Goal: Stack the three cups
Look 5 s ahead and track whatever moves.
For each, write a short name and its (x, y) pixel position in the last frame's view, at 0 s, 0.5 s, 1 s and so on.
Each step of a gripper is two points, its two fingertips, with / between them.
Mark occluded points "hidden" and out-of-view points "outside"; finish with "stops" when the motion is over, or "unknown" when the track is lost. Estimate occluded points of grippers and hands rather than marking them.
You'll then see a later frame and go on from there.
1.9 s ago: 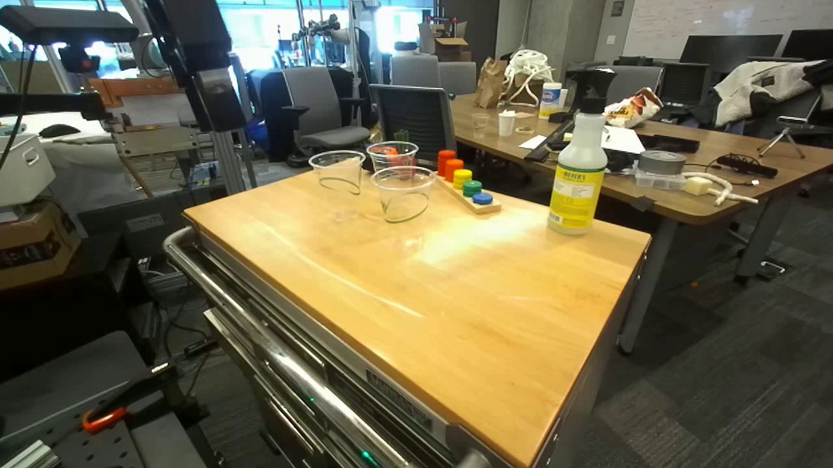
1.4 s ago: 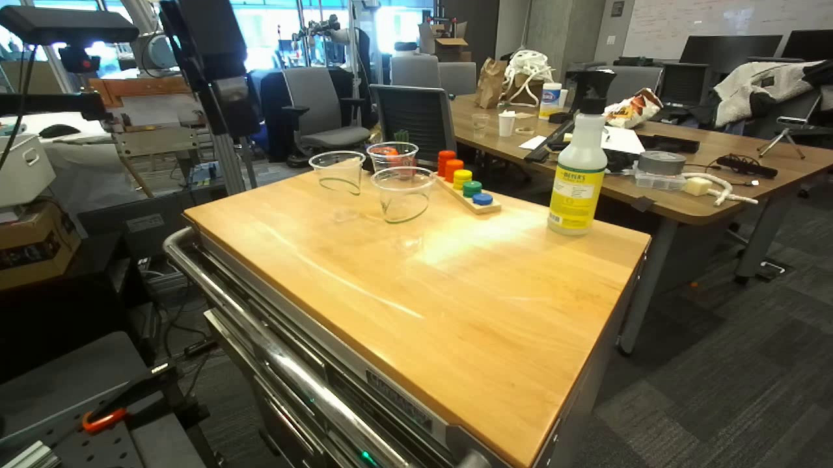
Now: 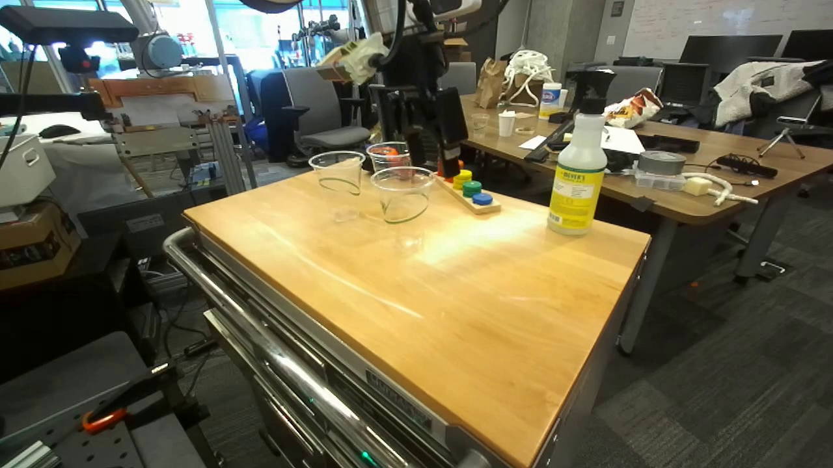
clear plastic cup with green band: (405, 208) (405, 208) (403, 201) (398, 191) (375, 141) (345, 78) (334, 111) (333, 135) (337, 156) (340, 177) (341, 181)
gripper: (451, 176)/(420, 166) (447, 212)/(422, 196) (426, 208)/(418, 201) (411, 197)/(410, 196) (404, 129)/(403, 128) (357, 70)/(356, 69) (343, 104)/(342, 103) (350, 139)/(349, 138) (359, 150)/(346, 137) (377, 160)/(345, 141) (370, 168)/(337, 153)

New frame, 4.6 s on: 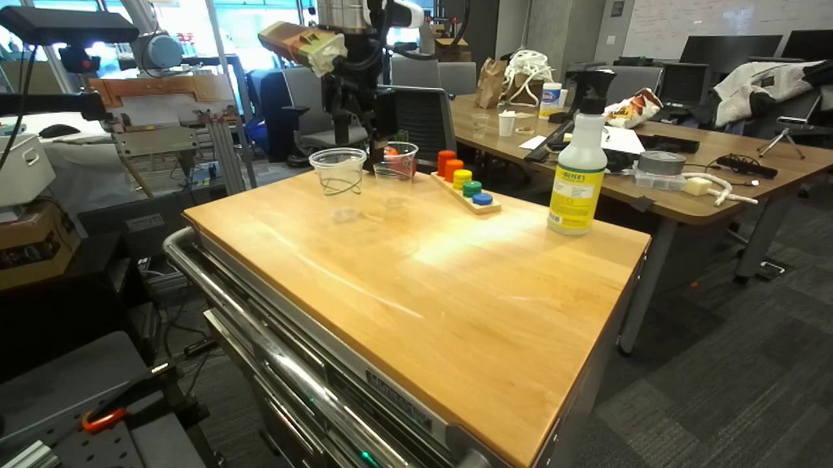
clear plastic cup with green band: (341, 181) (341, 181) (342, 181) (346, 181) (345, 181) (342, 160) (350, 116) (375, 101) (394, 110) (401, 117) (397, 136)
clear plastic cup with green band: (340, 185) (340, 185) (341, 185) (346, 185) (345, 184) (343, 164) (351, 120) (376, 105) (395, 113) (402, 121) (398, 140)
gripper: (376, 163)/(343, 146) (370, 170)/(338, 155) (372, 187)/(347, 174) (369, 181)/(362, 176) (359, 178)/(357, 177) (353, 162)/(352, 160) (364, 101)/(362, 100) (389, 87)/(387, 86) (410, 101)/(408, 100) (415, 106)/(413, 105) (408, 125)/(406, 124)

